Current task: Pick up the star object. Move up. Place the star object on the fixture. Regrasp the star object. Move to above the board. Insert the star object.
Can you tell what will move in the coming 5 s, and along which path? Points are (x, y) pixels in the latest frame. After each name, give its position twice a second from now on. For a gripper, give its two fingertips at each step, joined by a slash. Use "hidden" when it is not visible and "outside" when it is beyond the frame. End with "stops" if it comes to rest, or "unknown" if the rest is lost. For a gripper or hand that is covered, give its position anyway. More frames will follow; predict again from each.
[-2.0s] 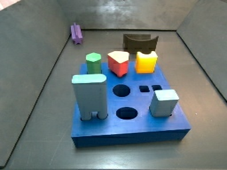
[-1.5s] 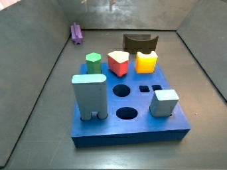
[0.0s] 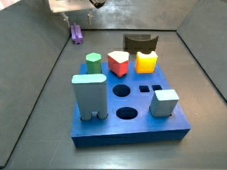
gripper: (89, 24)/(72, 27) (92, 27)/(74, 29) (89, 30)/(71, 32) (82, 27)/(64, 29) (85, 26)/(67, 28) (87, 28)/(69, 30) (87, 31)/(69, 33) (87, 36)/(68, 38) (85, 35)/(66, 37) (85, 34)/(66, 36) (87, 34)/(69, 36)

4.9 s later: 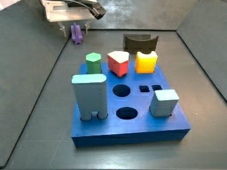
purple star peg: (77, 34) (77, 34) (82, 34) (82, 34) (80, 34) (80, 34) (81, 35) (81, 32) (81, 28) (81, 25) (81, 23)
gripper: (86, 34)/(68, 36) (93, 36)/(75, 38) (98, 39)/(81, 41) (95, 38)/(78, 42) (89, 38)/(72, 42) (85, 39)/(77, 41) (86, 39)/(79, 41) (87, 36)/(79, 39) (87, 32)/(79, 34) (86, 30)/(79, 32) (87, 27)/(79, 30)

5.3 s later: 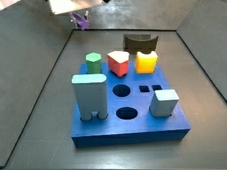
purple star peg: (81, 21) (80, 18) (80, 17) (80, 17) (81, 17) (86, 15) (96, 10) (106, 5) (115, 3) (122, 4) (129, 6)
gripper: (87, 26)/(79, 28) (86, 23)/(78, 25) (86, 21)/(78, 24) (86, 21)/(78, 23) (86, 21)/(78, 23) (94, 20)/(85, 21) (106, 14)/(96, 14) (115, 10)/(104, 10) (122, 8)/(110, 8) (131, 7)/(119, 8) (137, 7)/(125, 7)

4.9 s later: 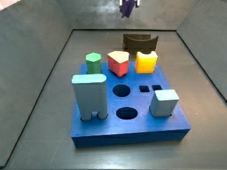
purple star peg: (128, 6) (134, 8) (139, 10) (142, 16) (142, 27) (142, 33) stops
gripper: (136, 7)/(124, 7) (142, 7)/(130, 6) (149, 7)/(137, 6) (150, 16)/(139, 16) (149, 31)/(138, 31) (155, 34)/(132, 34) (159, 18)/(134, 18) (164, 2)/(137, 2) outside outside outside

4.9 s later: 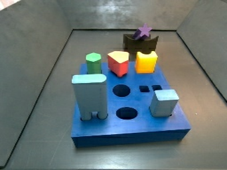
purple star peg: (142, 33) (142, 33) (142, 33) (142, 33) (142, 33) (142, 33) (142, 33) (142, 33) (143, 26) (144, 11) (144, 2)
gripper: outside outside outside outside outside (160, 8)/(135, 7) (157, 24)/(134, 24) (155, 35)/(132, 35) (150, 27)/(139, 26) (152, 11)/(141, 10) outside

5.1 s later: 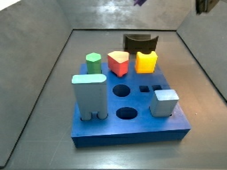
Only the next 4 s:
purple star peg: (144, 0) hidden (113, 0) (106, 0) (104, 2) (100, 26) (96, 50) (94, 57) (89, 62)
gripper: outside outside outside outside outside (110, 7)/(88, 3) (107, 42)/(90, 38) (103, 50)/(88, 45) (99, 57)/(84, 52)

